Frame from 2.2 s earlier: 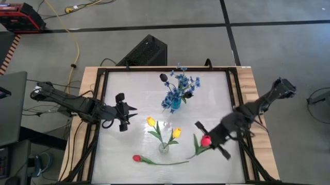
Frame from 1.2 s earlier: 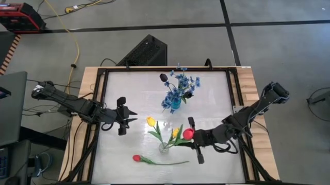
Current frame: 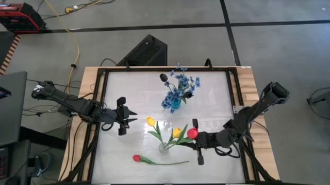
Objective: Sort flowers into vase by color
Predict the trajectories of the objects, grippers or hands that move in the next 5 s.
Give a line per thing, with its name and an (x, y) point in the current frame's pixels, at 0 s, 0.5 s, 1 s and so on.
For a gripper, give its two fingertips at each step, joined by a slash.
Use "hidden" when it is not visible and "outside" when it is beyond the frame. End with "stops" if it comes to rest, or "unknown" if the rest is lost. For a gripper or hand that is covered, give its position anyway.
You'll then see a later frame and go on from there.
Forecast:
red tulip: (181, 139) (181, 139) (180, 140) (178, 140) (176, 142) (174, 142) (174, 143) (174, 143) (177, 142) stops
yellow tulip: (156, 132) (156, 132) (156, 132) (156, 132) (156, 132) (156, 132) (156, 132) (156, 132) (157, 135) (155, 141) (155, 141)
robot's left gripper: (138, 115)/(138, 118) (138, 115)/(138, 118) (138, 115)/(138, 118) (137, 115)/(138, 118) (137, 115)/(138, 119) (137, 116)/(137, 120) (137, 133)/(137, 137) (150, 159)/(148, 162) (158, 163)/(157, 167) (159, 165)/(157, 168) (158, 160)/(157, 164)
robot's right gripper: (177, 144)/(177, 144) (179, 144)/(179, 144) (178, 145)/(178, 145) (175, 143)/(175, 142) (173, 142)/(173, 137) (183, 144)/(181, 134) (193, 147)/(191, 137) (199, 156)/(197, 145) (204, 167)/(202, 156) (204, 170)/(203, 159) (204, 170)/(203, 159)

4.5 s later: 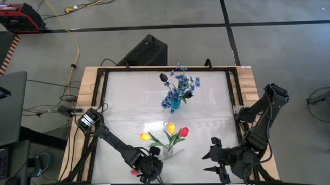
red tulip: (154, 163) (154, 162) (154, 162) (154, 161) (145, 158) (129, 135) (127, 122) (132, 128) (136, 131) stops
robot's left gripper: (159, 165)/(157, 168) (158, 160)/(157, 164) (159, 159)/(159, 163) (157, 160)/(157, 162) (146, 161)/(146, 161) (127, 137)/(127, 137) (128, 124)/(128, 124) (129, 123)/(129, 125) (131, 119)/(131, 124) (134, 126)/(137, 129) (141, 127)/(141, 133)

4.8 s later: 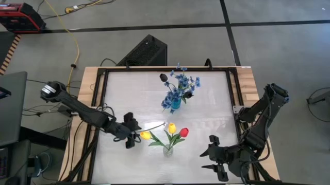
red tulip: (136, 131) (136, 131) (130, 130) (132, 129) (134, 127) (136, 126) (136, 126) (136, 126) (136, 129) (131, 135) (121, 141)
robot's left gripper: (142, 129)/(142, 134) (138, 129)/(138, 134) (131, 131)/(131, 131) (129, 139)/(129, 139) (135, 122)/(137, 124) (137, 117)/(135, 121) (140, 117)/(137, 119) (142, 120)/(138, 120) (139, 122)/(138, 122) (138, 127)/(138, 127) (132, 142)/(132, 142)
robot's right gripper: (202, 167)/(201, 157) (203, 168)/(201, 158) (203, 168)/(201, 158) (197, 178)/(194, 167) (196, 183)/(193, 173) (197, 184)/(194, 173) (193, 180)/(191, 169) (191, 178)/(189, 168) (192, 179)/(189, 168) (194, 181)/(191, 170) (195, 182)/(192, 171)

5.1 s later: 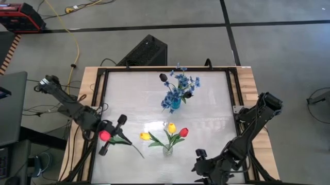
red tulip: (177, 139) (177, 139) (177, 139) (177, 139) (177, 141) (180, 145) (181, 145) (183, 145) (184, 146) (186, 149) (189, 154)
red tulip: (119, 142) (135, 148) (151, 156) (153, 159) (155, 158) (160, 156) (163, 159) (166, 161) (167, 163) (167, 164) (170, 169)
yellow tulip: (155, 141) (155, 141) (156, 141) (158, 141) (158, 140) (162, 141) (163, 142) (164, 143) (166, 144) (166, 145) (170, 149)
yellow tulip: (170, 137) (170, 137) (170, 137) (171, 137) (172, 138) (175, 142) (176, 143) (177, 144) (178, 145) (180, 147) (184, 150)
clear glass vase: (168, 151) (168, 151) (168, 151) (168, 151) (168, 152) (170, 154) (173, 156) (175, 158) (177, 160) stops
robot's left gripper: (132, 144)/(132, 144) (150, 154)/(150, 154) (162, 152)/(162, 152) (161, 149)/(161, 149) (162, 151)/(162, 151) (165, 150)/(165, 150) (166, 150)/(166, 150) (166, 149)/(166, 153) (164, 149)/(163, 154) (165, 150)/(164, 155) (164, 153)/(162, 158)
robot's right gripper: (195, 182)/(192, 171) (194, 181)/(191, 170) (194, 181)/(191, 170) (196, 182)/(192, 171) (195, 182)/(192, 171) (195, 182)/(192, 172) (195, 182)/(192, 172) (195, 182)/(192, 172) (195, 182)/(192, 172) (194, 181)/(191, 171) outside/(185, 178)

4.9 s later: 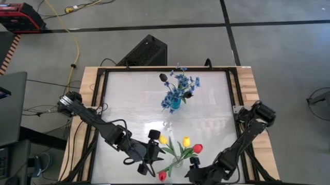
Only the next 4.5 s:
robot's left gripper: (166, 154)/(164, 158) (157, 147)/(155, 152) (141, 130)/(141, 134) (133, 110)/(133, 113) (123, 101)/(123, 101) (127, 108)/(127, 108) (130, 112)/(130, 112) stops
robot's right gripper: outside/(186, 177) outside/(185, 177) (194, 176)/(193, 169) (193, 137)/(193, 137) (198, 112)/(198, 112) (201, 106)/(201, 105) (201, 103)/(201, 103) (201, 105)/(202, 104) stops

